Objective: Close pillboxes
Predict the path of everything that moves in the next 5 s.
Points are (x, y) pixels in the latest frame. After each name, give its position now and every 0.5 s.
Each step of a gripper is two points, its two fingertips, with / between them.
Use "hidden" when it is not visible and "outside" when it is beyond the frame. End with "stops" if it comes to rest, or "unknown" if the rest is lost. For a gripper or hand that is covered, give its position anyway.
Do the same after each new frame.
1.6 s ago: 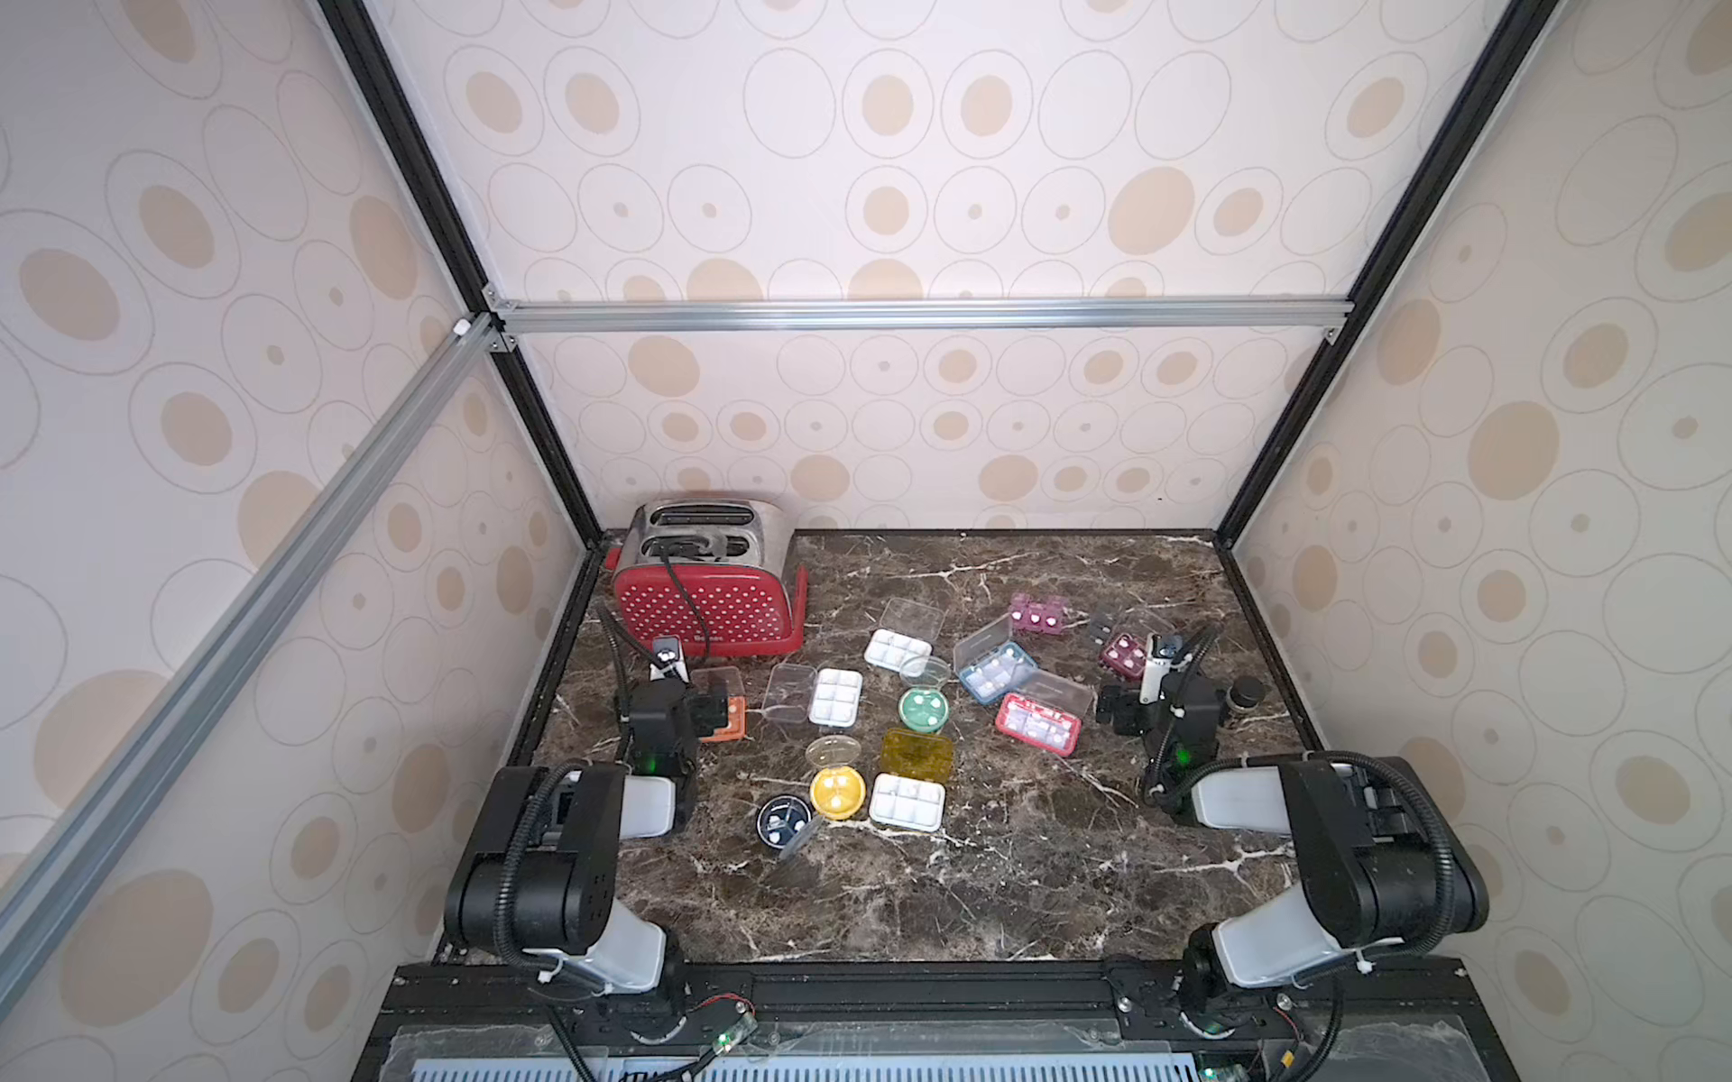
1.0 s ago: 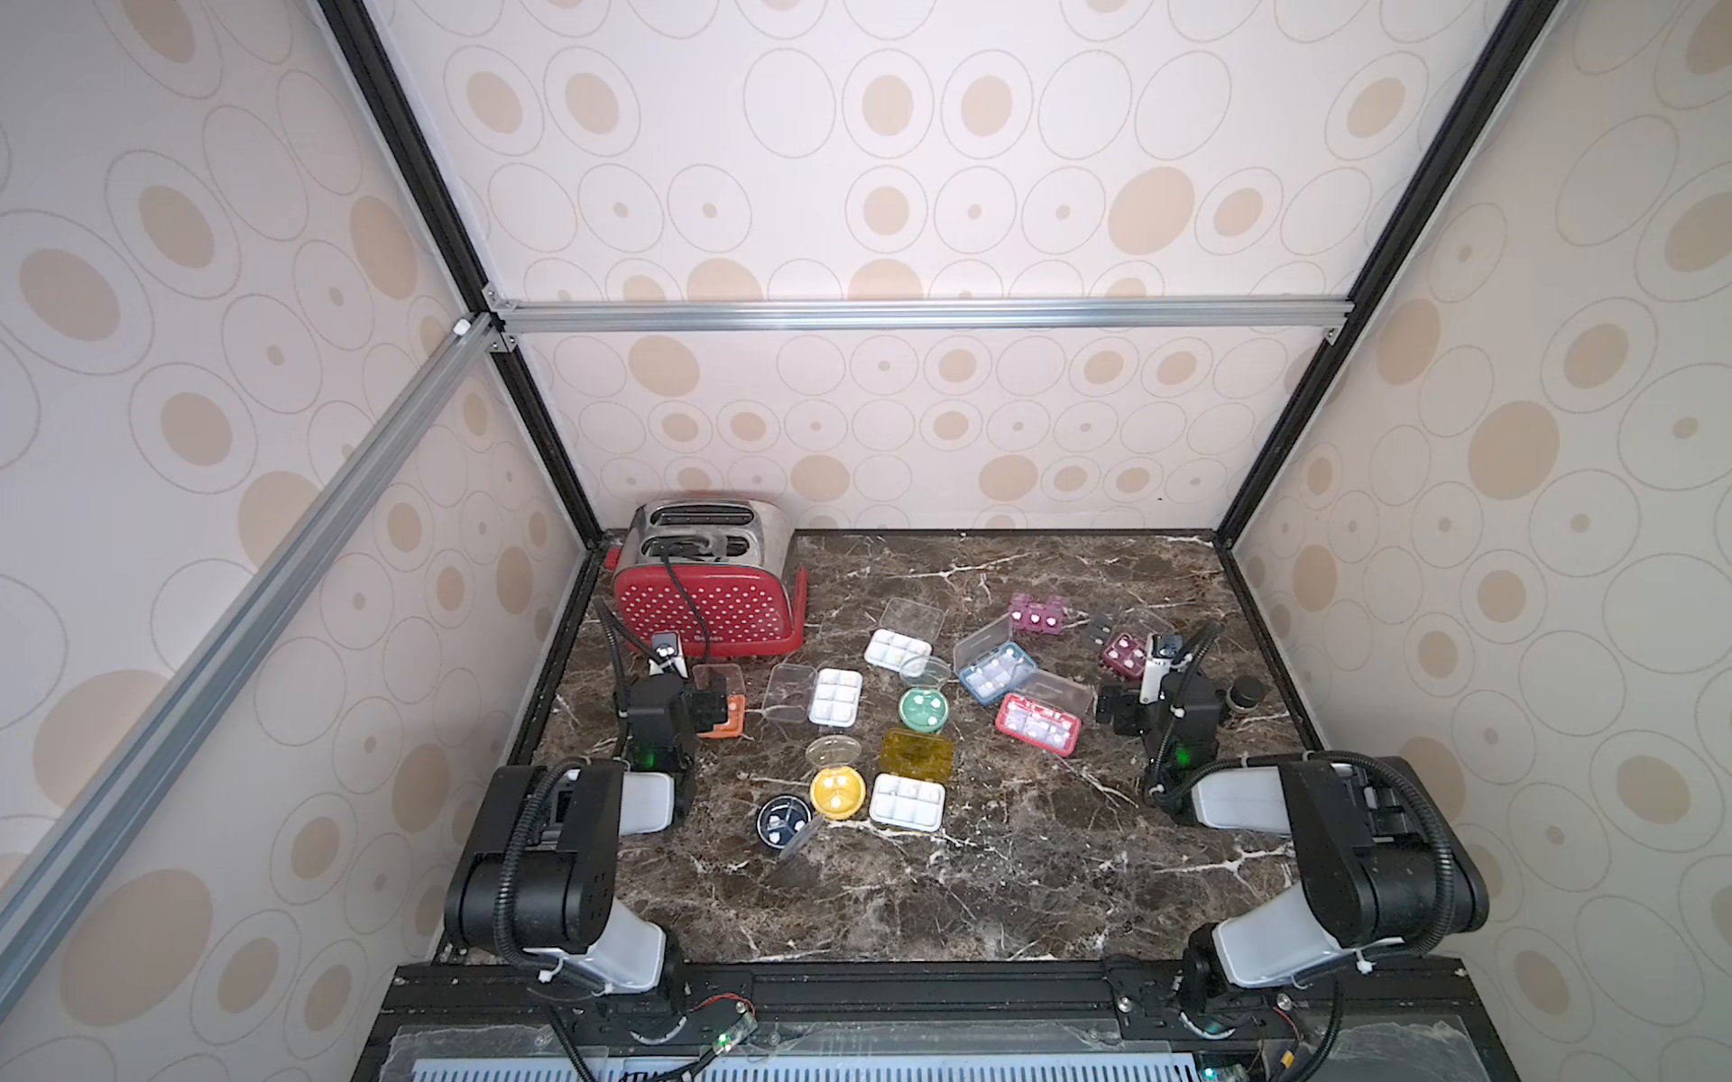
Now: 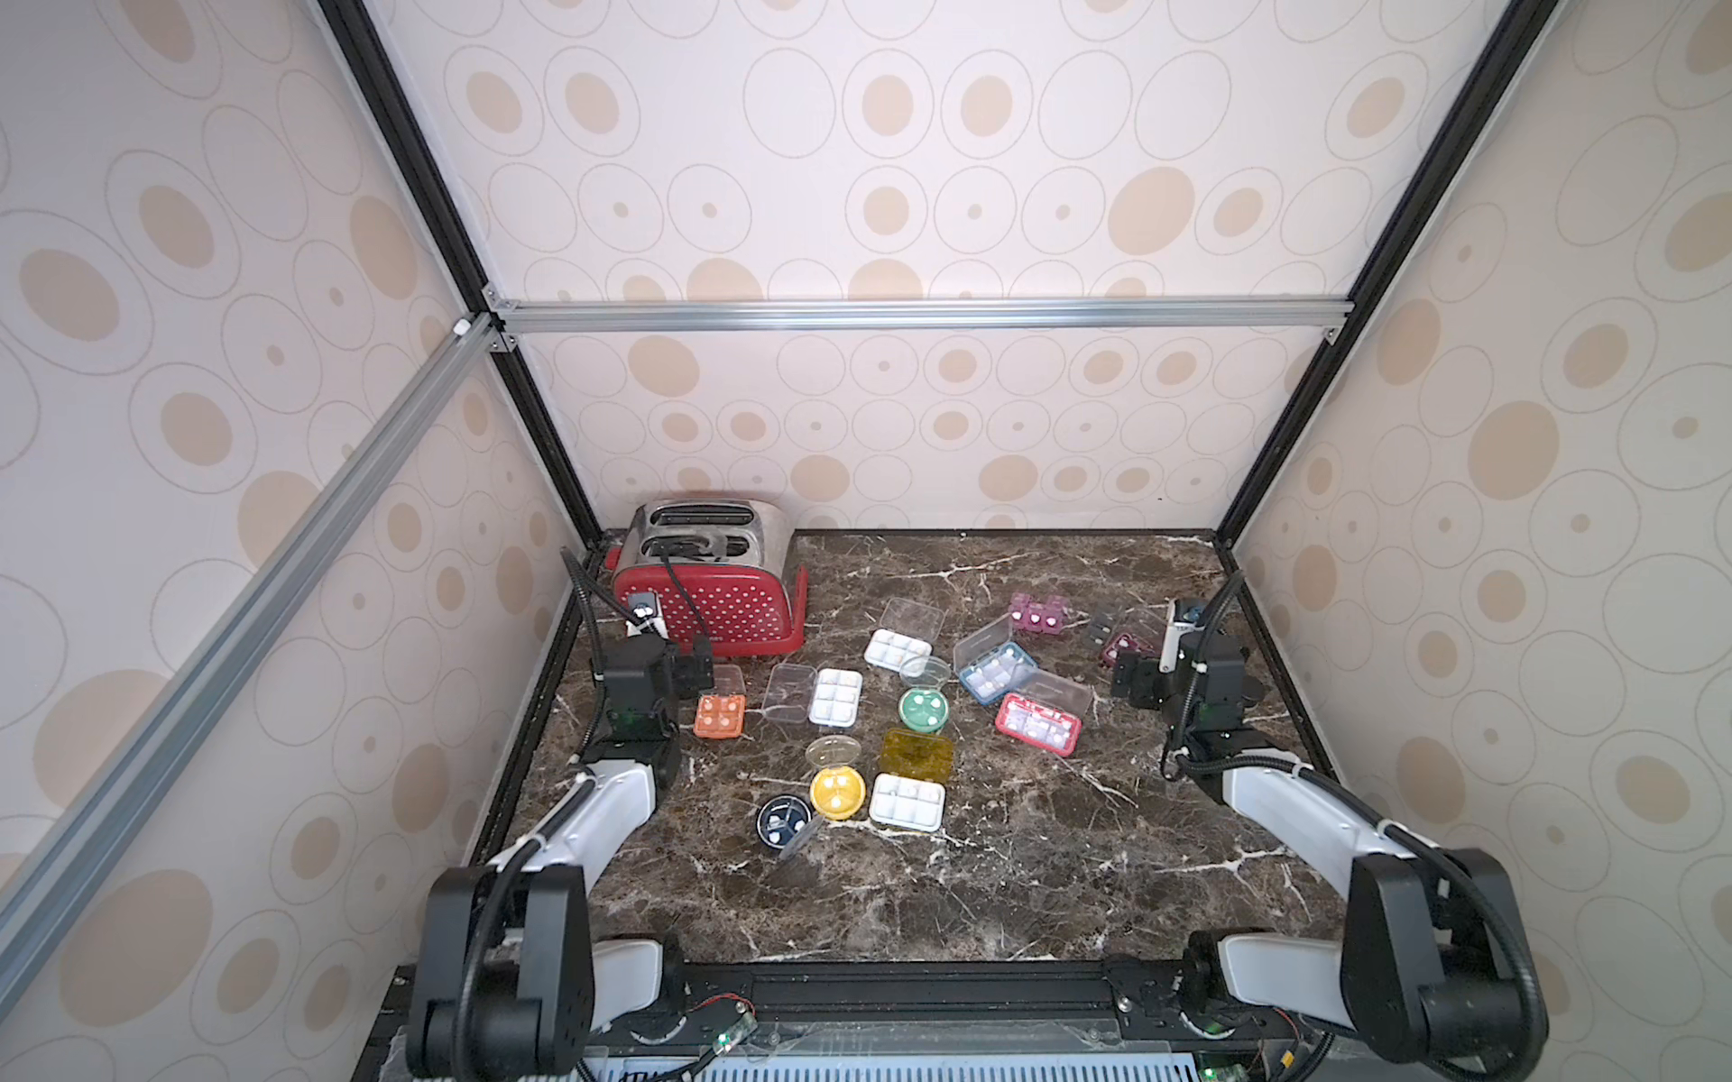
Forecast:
rectangular white pillbox with yellow lid: (912, 782) (912, 782) (912, 782) (912, 782) (912, 782) (912, 782) (912, 782) (921, 786) (934, 792) stops
left gripper: (693, 668)/(714, 665) (716, 710)/(739, 701) (740, 751)/(763, 738) (763, 793)/(788, 774) (799, 793)/(823, 774) (835, 794)/(858, 774) (871, 795)/(893, 774) (882, 806)/(900, 782) (897, 818)/(911, 790) (909, 830)/(920, 799) (912, 841)/(923, 804)
right gripper: (1112, 679)/(1131, 682) (1046, 722)/(1063, 731) (979, 766)/(994, 781) (912, 809)/(926, 830) (918, 797)/(932, 819) (925, 785)/(938, 807) (931, 774)/(944, 795) (941, 782)/(954, 804) (957, 790)/(968, 814) (964, 780)/(975, 802) (959, 750)/(969, 768)

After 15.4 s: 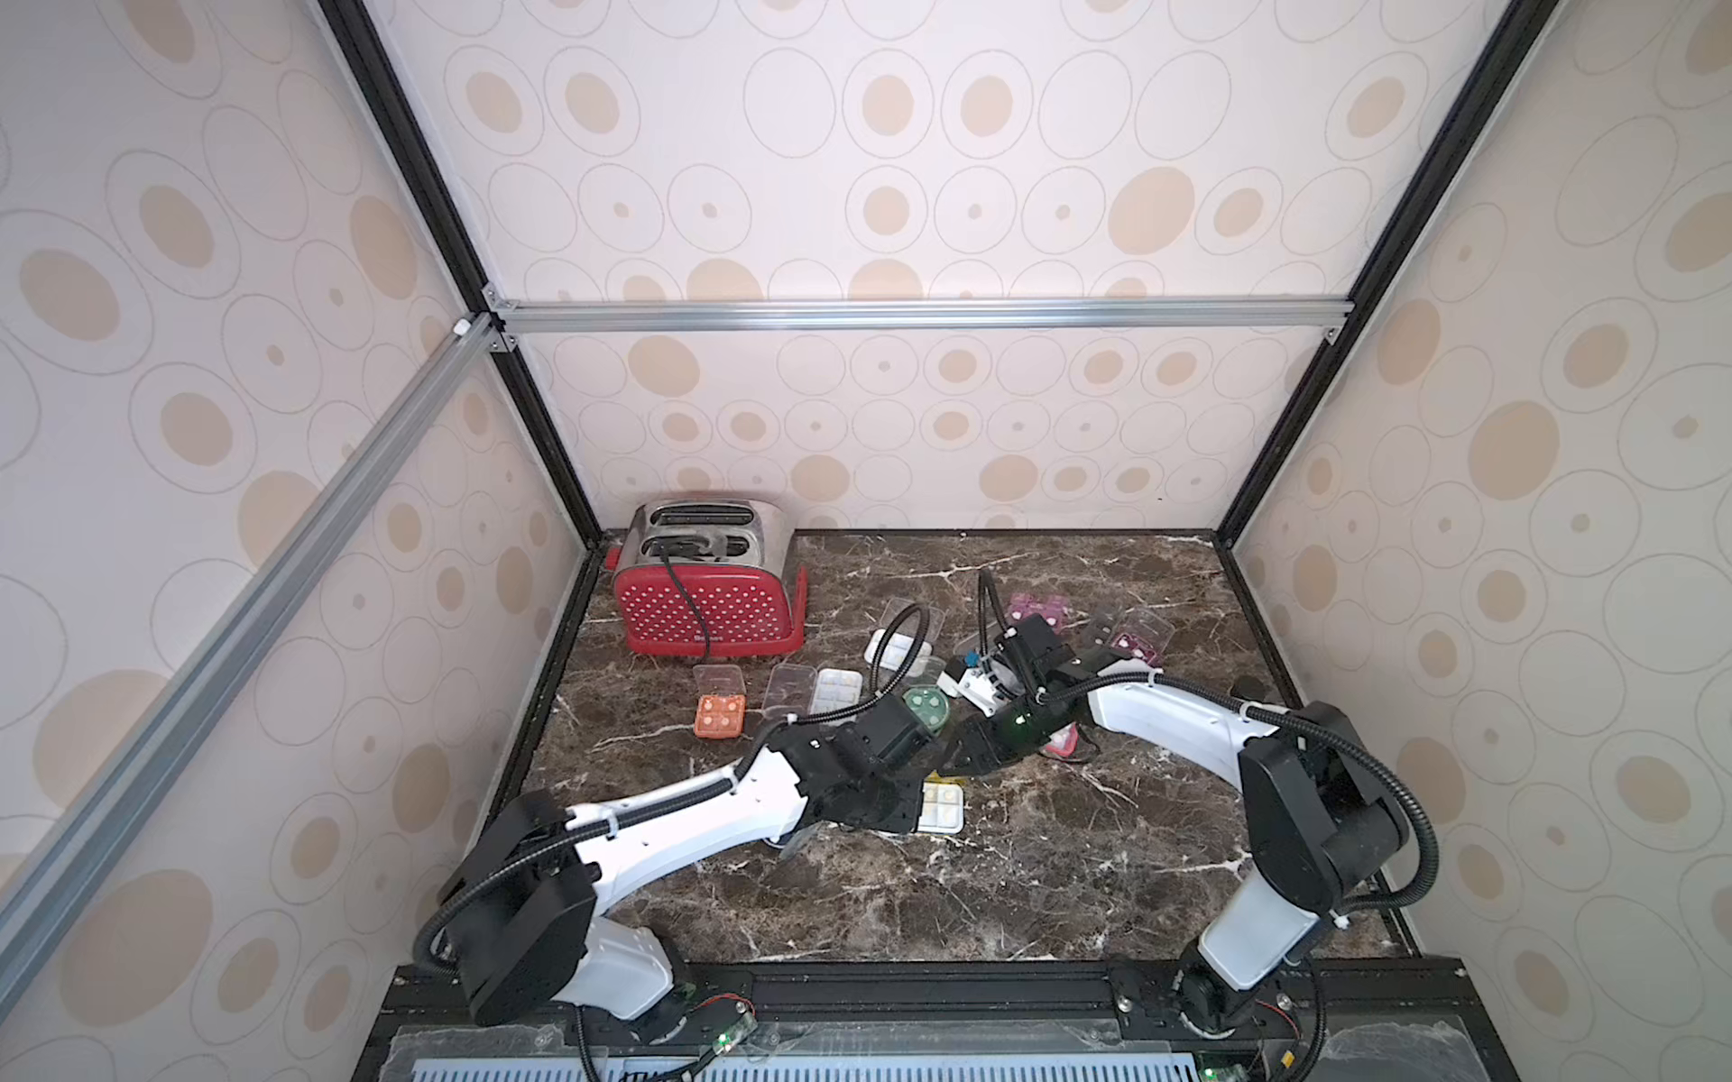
left gripper: (909, 828)/(923, 793) (907, 822)/(923, 793) (912, 822)/(933, 806) (907, 825)/(926, 808) (907, 825)/(926, 809) (918, 809)/(940, 806) (865, 804)/(889, 803) (801, 801)/(828, 799) (807, 803)/(834, 803) (826, 796)/(853, 797) (846, 788)/(873, 790)
right gripper: (939, 760)/(953, 776) (953, 776)/(966, 790) (950, 801)/(961, 822) (950, 798)/(961, 820) (952, 796)/(963, 817) (988, 777)/(1001, 798) (940, 746)/(955, 765) (880, 713)/(896, 730) (869, 706)/(885, 723) (888, 715)/(904, 732) (909, 726)/(927, 744)

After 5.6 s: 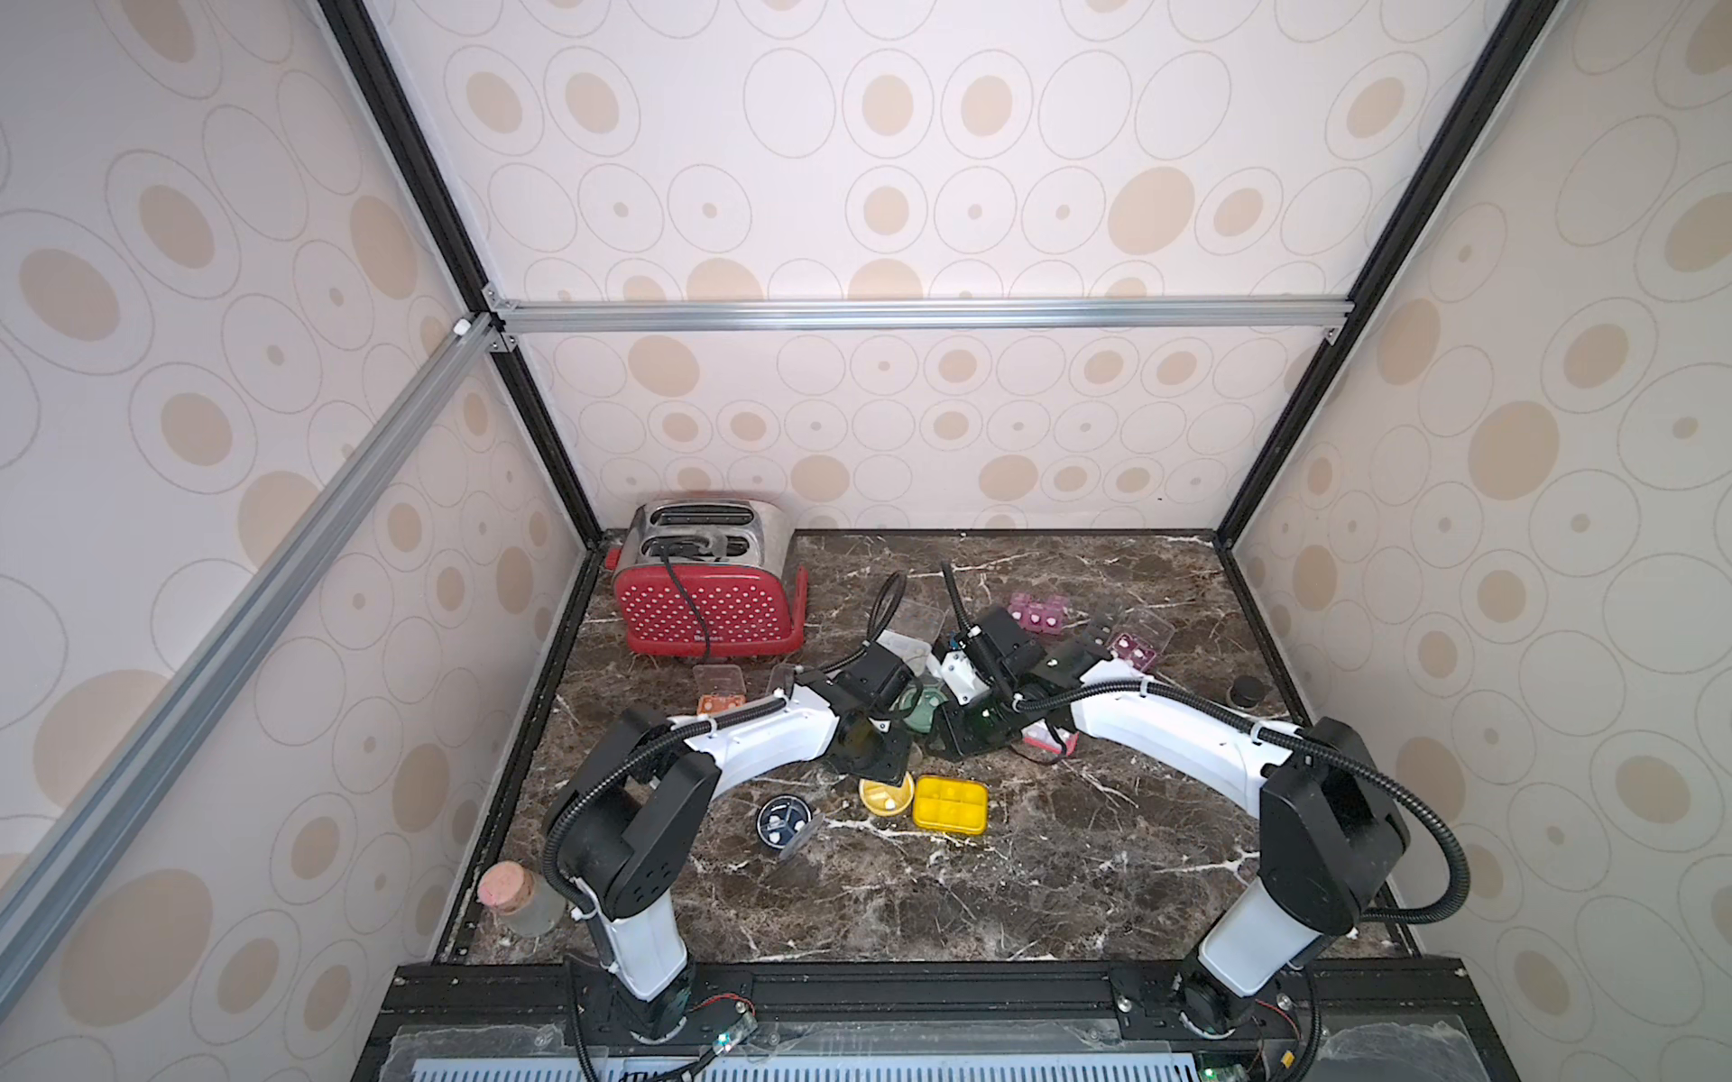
right gripper: (934, 738)/(953, 757) (905, 727)/(922, 743) (899, 725)/(915, 741) (899, 726)/(915, 743) (899, 728)/(915, 744) (895, 722)/(912, 739) stops

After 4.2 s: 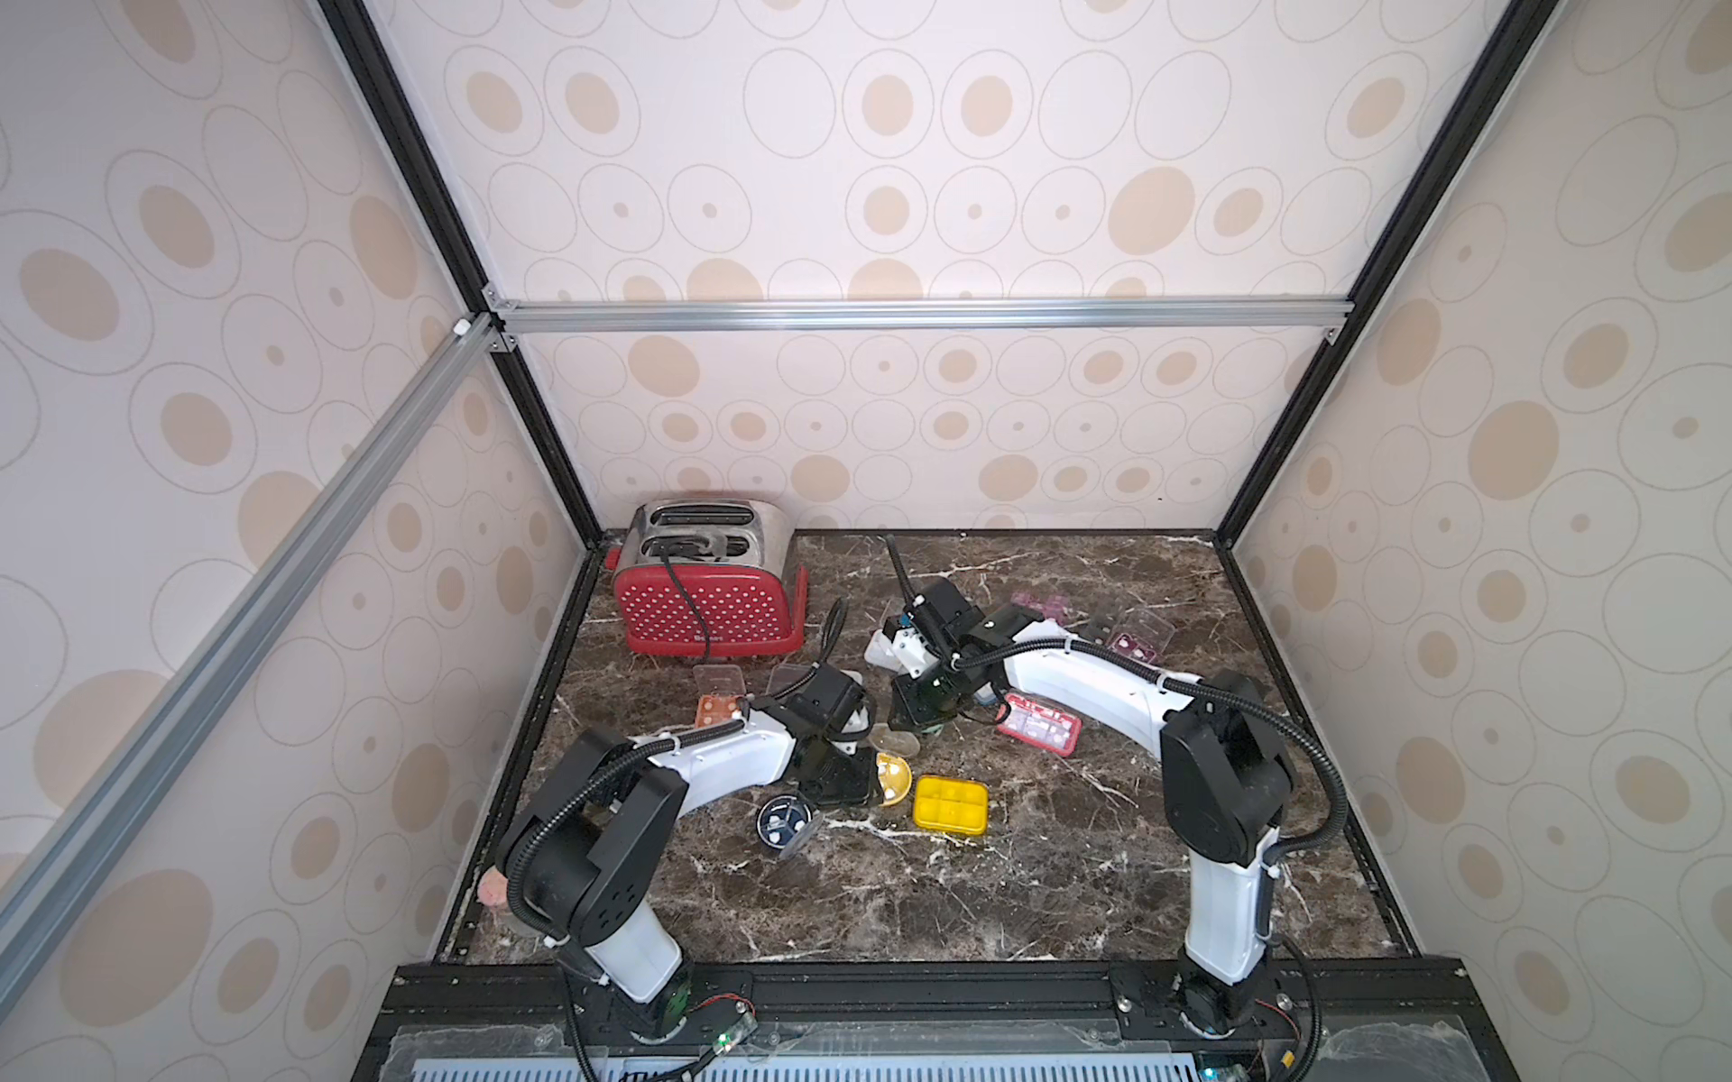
left gripper: (861, 806)/(877, 784) (866, 803)/(882, 782) (866, 801)/(882, 779) (861, 793)/(877, 771) (861, 777)/(881, 757) (864, 768)/(884, 754) (864, 775)/(882, 761) (865, 783)/(881, 767) (852, 775)/(870, 762) (808, 782)/(832, 776) (772, 812)/(799, 810)
right gripper: (890, 714)/(907, 730) (890, 717)/(907, 733) (882, 728)/(899, 741) (880, 728)/(896, 741) (891, 732)/(907, 745) (896, 740)/(912, 753) stops

